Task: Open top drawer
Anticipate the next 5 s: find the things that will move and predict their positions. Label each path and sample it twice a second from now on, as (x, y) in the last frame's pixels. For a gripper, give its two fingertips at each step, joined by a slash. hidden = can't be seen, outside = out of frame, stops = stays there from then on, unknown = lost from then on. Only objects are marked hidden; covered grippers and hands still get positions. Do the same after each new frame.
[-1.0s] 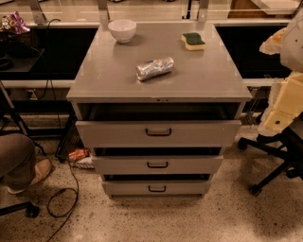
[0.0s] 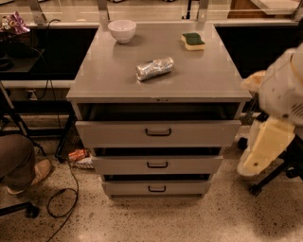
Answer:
robot gripper: (242, 85)/(244, 172) (219, 112)/(216, 191) (211, 121)/(207, 196) (206, 121)/(203, 190) (205, 121)/(203, 183) (201, 114)/(200, 176) (197, 110)/(197, 171) (199, 112)/(201, 167) (200, 112)/(203, 164) (201, 116)/(203, 155) (202, 119)/(202, 147)

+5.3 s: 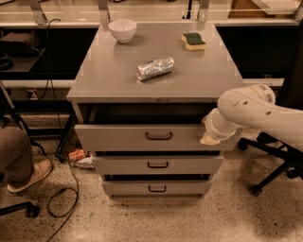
grey drawer with black handle: (159, 127) (159, 133) (159, 136) (159, 140) (159, 145) (159, 149) (160, 152) stops
robot gripper: (203, 122)/(202, 141) (206, 134)/(206, 148) (209, 140)/(208, 153) (212, 147)/(212, 160) (216, 157)/(216, 171) (219, 164)/(219, 179) (223, 171)/(223, 187) (223, 172)/(223, 188) (223, 172)/(224, 189) (230, 163)/(230, 202) (239, 143)/(240, 209)

